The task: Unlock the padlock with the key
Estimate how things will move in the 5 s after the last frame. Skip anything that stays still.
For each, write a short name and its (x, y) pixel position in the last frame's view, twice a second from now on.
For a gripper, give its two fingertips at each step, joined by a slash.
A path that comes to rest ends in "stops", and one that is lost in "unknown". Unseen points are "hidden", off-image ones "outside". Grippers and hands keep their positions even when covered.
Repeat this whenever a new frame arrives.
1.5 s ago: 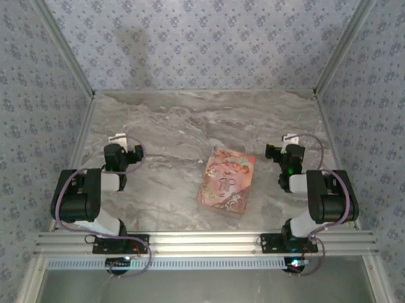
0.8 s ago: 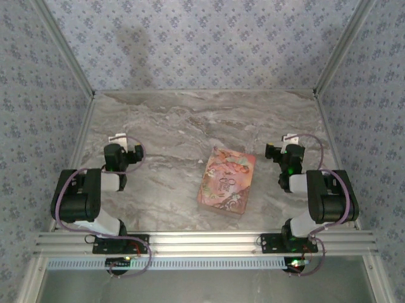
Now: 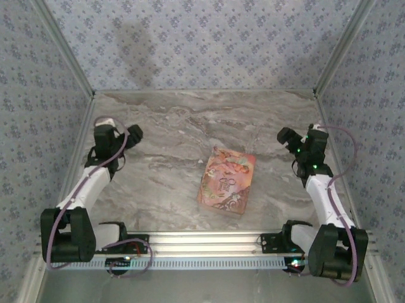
pink storybook box: (227, 181) (227, 180) (227, 179) (228, 172) (228, 170) (228, 170) (228, 170) (226, 167) (222, 163) (222, 156) (223, 154)
small blue padlock: hidden hidden hidden hidden hidden (210, 188) (212, 189) (214, 187) (216, 184) (220, 177) (221, 175)
robot's left gripper: (122, 138)/(137, 128) (179, 172)/(194, 171) (199, 186)/(213, 188) (215, 194)/(228, 196) (208, 188)/(224, 191) (173, 159)/(191, 157) (193, 147)/(209, 146) (197, 158)/(211, 158) (191, 167)/(205, 166) (192, 161)/(206, 159) (190, 157)/(206, 155)
robot's right gripper: (283, 131)/(299, 143) (256, 153)/(269, 165) (241, 161)/(253, 171) (221, 143)/(234, 150) (227, 137)/(245, 143) (253, 156)/(271, 164) (251, 176)/(266, 186) (246, 167)/(261, 178) (239, 147)/(253, 156) (236, 136)/(249, 143) (237, 134)/(252, 141)

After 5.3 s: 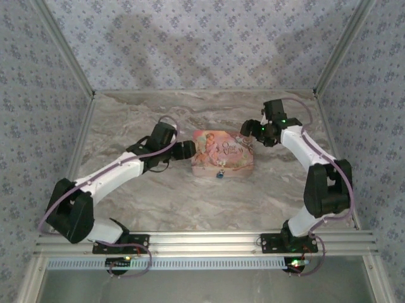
small silver key: (180, 132) hidden hidden hidden hidden (177, 148) hidden hidden hidden hidden hidden
robot's left gripper: (177, 151)/(193, 149) (166, 139)/(175, 138) (173, 139)/(182, 136) (176, 142)/(184, 139) (178, 143)/(181, 142) (179, 143)/(179, 143) (173, 129)/(173, 129) (190, 128)/(190, 128) (216, 137)/(216, 137) (223, 139)/(223, 139) (226, 140)/(226, 140)
robot's right gripper: (244, 132)/(259, 139) (231, 144)/(245, 145) (230, 164)/(244, 163) (233, 168)/(248, 167) (237, 166)/(252, 166) (241, 165)/(256, 166) (240, 166)/(254, 166) (227, 157)/(236, 156) (221, 151)/(227, 148) (221, 148)/(225, 145) (222, 147)/(227, 144)

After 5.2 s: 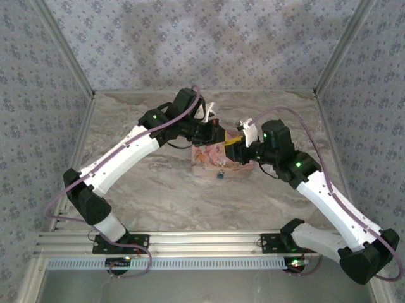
small silver key: (225, 143) (226, 143) (230, 141) (229, 132) (226, 133) (224, 137) (225, 139) (225, 139) (224, 139) (225, 141) (225, 145)
robot's left gripper: (226, 140)/(226, 140) (227, 140)/(227, 140) (219, 138)/(230, 136) (208, 139)/(212, 139) (215, 138)/(217, 140) (221, 141)/(221, 142) (221, 141)/(222, 143) (221, 142)/(221, 142) (220, 142)/(220, 142) (218, 141)/(218, 141) (222, 147)/(222, 147)
robot's right gripper: (223, 147)/(228, 144) (226, 146)/(227, 145) (230, 144)/(230, 143) (229, 133)/(229, 133) (224, 136)/(224, 136) (223, 140)/(223, 140) (224, 142)/(224, 142) (224, 142)/(224, 142) (224, 143)/(224, 142) (230, 140)/(232, 138) (229, 143)/(232, 141)

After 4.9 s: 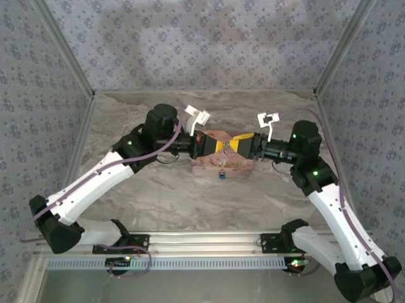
small silver key: (225, 144) (225, 148) (225, 150) (224, 150) (224, 143) (224, 137) (225, 135) (225, 140) (225, 149) (226, 136) (220, 132)
robot's left gripper: (222, 145)/(222, 145) (223, 150)/(223, 150) (223, 150)/(223, 150) (210, 134)/(216, 134) (206, 134)/(211, 127) (220, 139)/(223, 131) (223, 135)/(225, 130) (223, 132)/(223, 132) (208, 130)/(208, 130) (210, 130)/(210, 130) (218, 125)/(218, 125)
robot's right gripper: (230, 142)/(234, 140) (226, 146)/(229, 144) (227, 148)/(227, 147) (228, 147)/(228, 146) (224, 142)/(224, 141) (221, 137)/(222, 137) (221, 137)/(222, 136) (219, 143)/(224, 137) (225, 153)/(248, 137) (230, 134)/(235, 135) (223, 129)/(223, 130)

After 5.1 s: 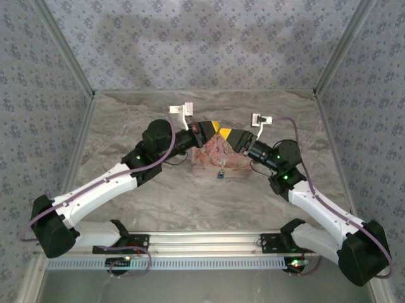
pink storybook box: (223, 154) (223, 154) (223, 154) (223, 154) (223, 154) (223, 154) (223, 154) (223, 154) (220, 151) (215, 149) (210, 147)
small blue padlock: (220, 175) (222, 175) (222, 175) (223, 175) (221, 175) (220, 175) (220, 175) (220, 175) (218, 172) (211, 169) (206, 168)
robot's left gripper: (218, 124)/(218, 124) (218, 124)/(218, 124) (217, 124)/(217, 124) (209, 127)/(215, 126) (219, 132)/(219, 132) (214, 134)/(221, 132) (200, 164)/(212, 162) (200, 174)/(214, 173) (191, 163)/(205, 160) (188, 170)/(204, 168) (199, 170)/(215, 174)
robot's right gripper: (221, 130)/(221, 131) (218, 132)/(218, 133) (218, 133)/(218, 133) (222, 137)/(222, 137) (221, 139)/(221, 139) (225, 138)/(226, 138) (253, 133)/(253, 134) (270, 139)/(270, 139) (260, 142)/(261, 142) (248, 142)/(248, 142) (243, 140)/(244, 140)

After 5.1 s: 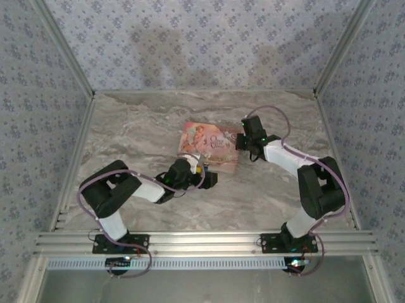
robot's left gripper: (201, 170)/(217, 174) (210, 169)/(222, 175) (204, 165)/(215, 169) (198, 162)/(211, 167) (201, 162)/(214, 166) (206, 164)/(217, 167) (205, 164)/(213, 166) (207, 165)/(215, 168) (208, 166)/(215, 168) (208, 165)/(212, 166) (208, 164)/(212, 164)

